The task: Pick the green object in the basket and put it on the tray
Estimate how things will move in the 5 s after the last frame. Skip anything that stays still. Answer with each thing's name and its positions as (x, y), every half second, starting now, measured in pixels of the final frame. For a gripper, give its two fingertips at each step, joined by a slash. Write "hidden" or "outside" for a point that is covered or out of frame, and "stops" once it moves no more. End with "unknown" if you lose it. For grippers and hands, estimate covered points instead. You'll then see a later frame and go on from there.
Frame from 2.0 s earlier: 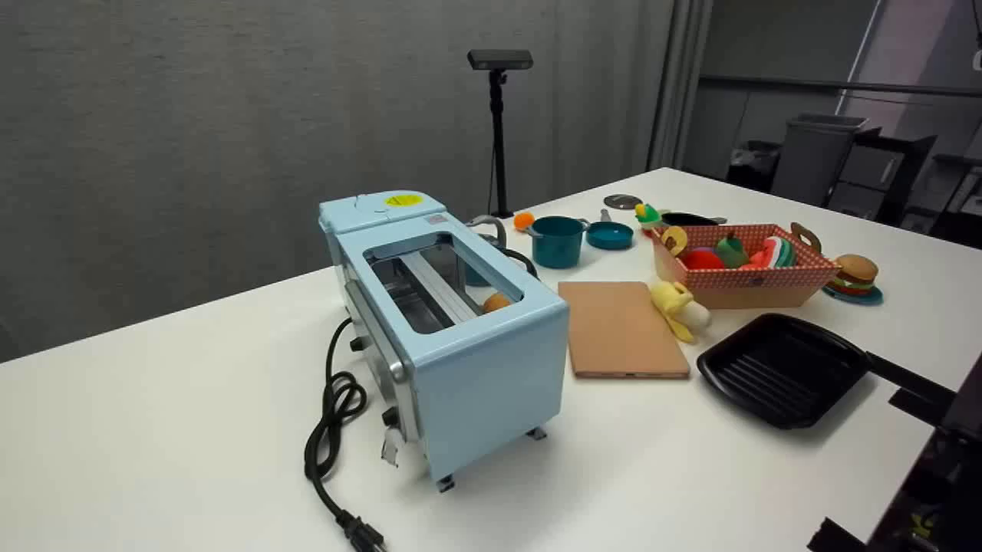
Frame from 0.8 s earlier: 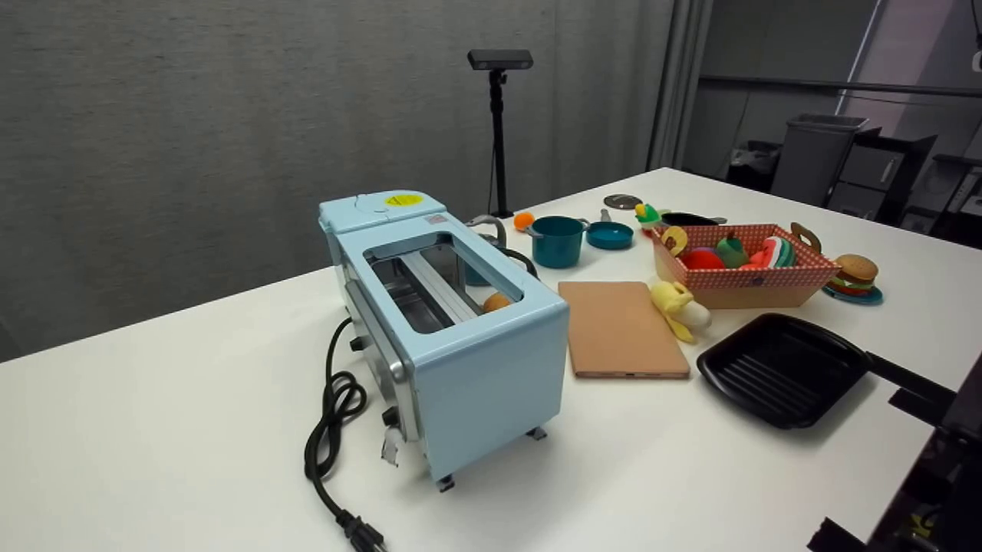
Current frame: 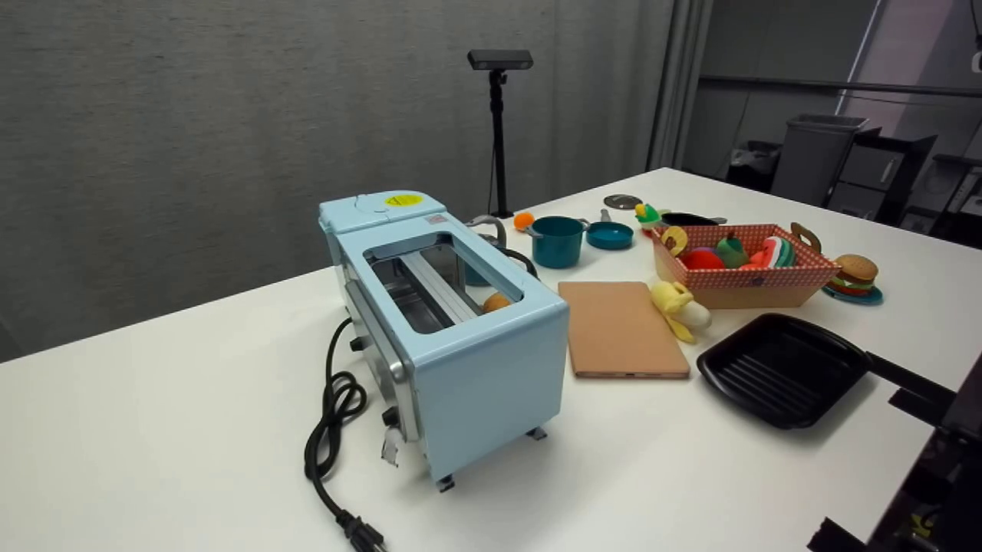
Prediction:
gripper: outside outside outside outside outside outside outside (977, 134)/(946, 149) (898, 119)/(858, 129) (836, 112)/(795, 122) (798, 126)/(758, 135)

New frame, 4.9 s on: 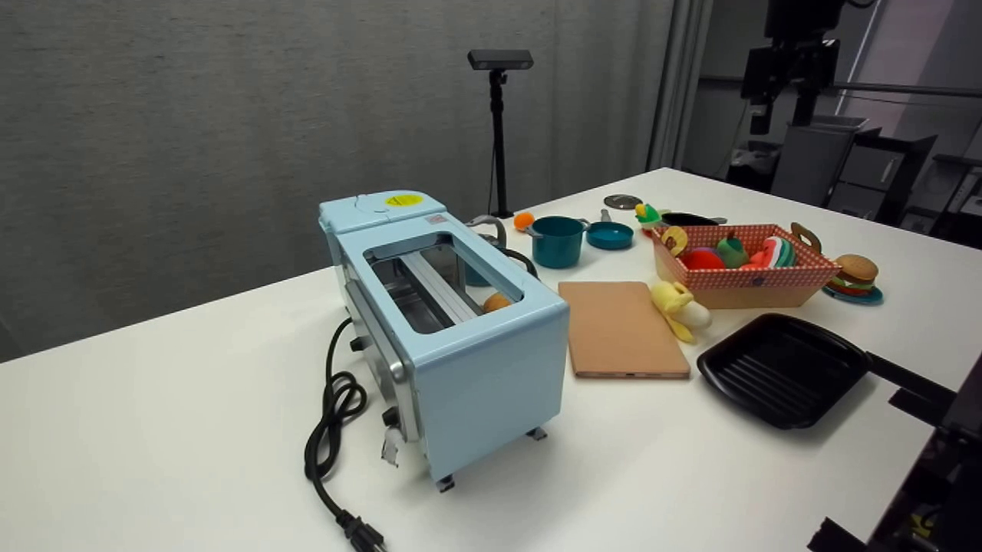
gripper: (802, 124)/(762, 133) (778, 138)/(741, 148) (764, 158)/(727, 168) (755, 168)/(719, 176) (753, 178)/(716, 184) (755, 186)/(718, 193) (764, 224)/(727, 232) (763, 231)/(726, 239) (744, 227)/(709, 235) (743, 236)/(708, 243) (745, 243)/(719, 247)

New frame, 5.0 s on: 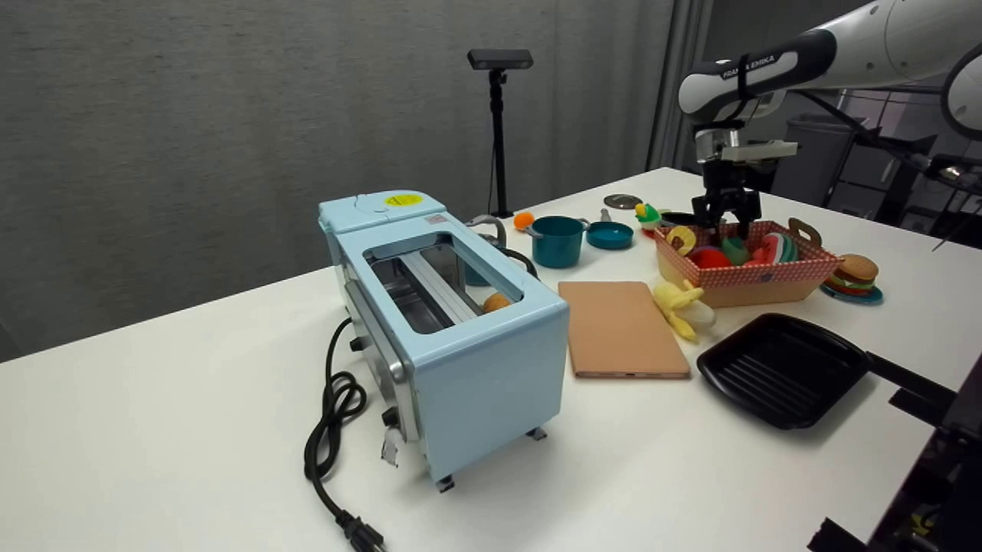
green toy pear: (735, 251) (735, 249) (722, 237) (703, 221) (693, 223) (703, 252) (728, 286) (756, 320) (780, 346) (776, 345) (772, 344)
gripper: (745, 243)/(719, 247) (739, 242)/(731, 242) (724, 231)/(719, 231) (700, 207)/(695, 208) (689, 206)/(684, 206) (699, 245)/(693, 247) (720, 276)/(714, 277) (752, 305)/(745, 307) (790, 334)/(775, 339) (824, 332)/(777, 345) (831, 330)/(776, 345)

